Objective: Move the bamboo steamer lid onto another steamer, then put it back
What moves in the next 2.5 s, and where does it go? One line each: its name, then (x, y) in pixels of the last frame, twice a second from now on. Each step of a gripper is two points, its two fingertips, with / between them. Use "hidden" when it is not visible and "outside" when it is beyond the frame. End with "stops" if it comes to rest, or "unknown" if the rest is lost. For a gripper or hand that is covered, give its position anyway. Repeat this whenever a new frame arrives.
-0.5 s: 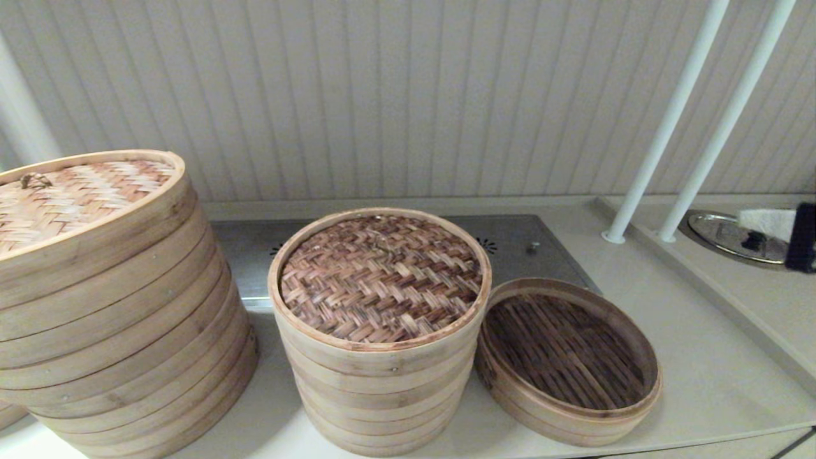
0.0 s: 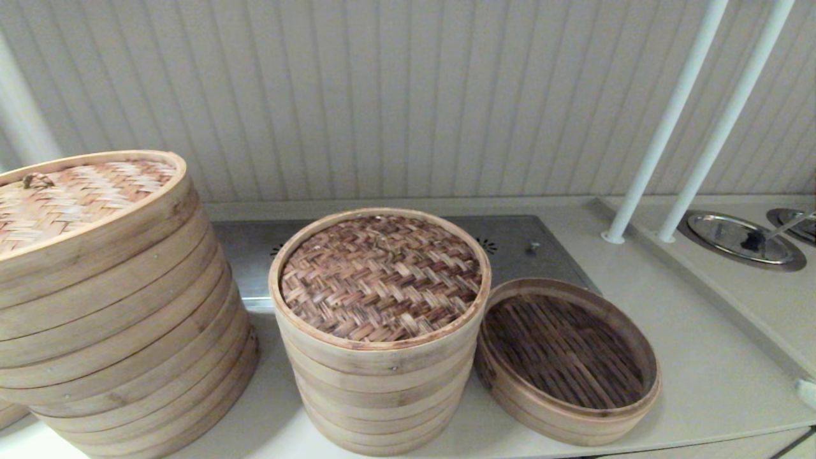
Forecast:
robot's right gripper: (796, 386)/(799, 385) outside outside outside stops

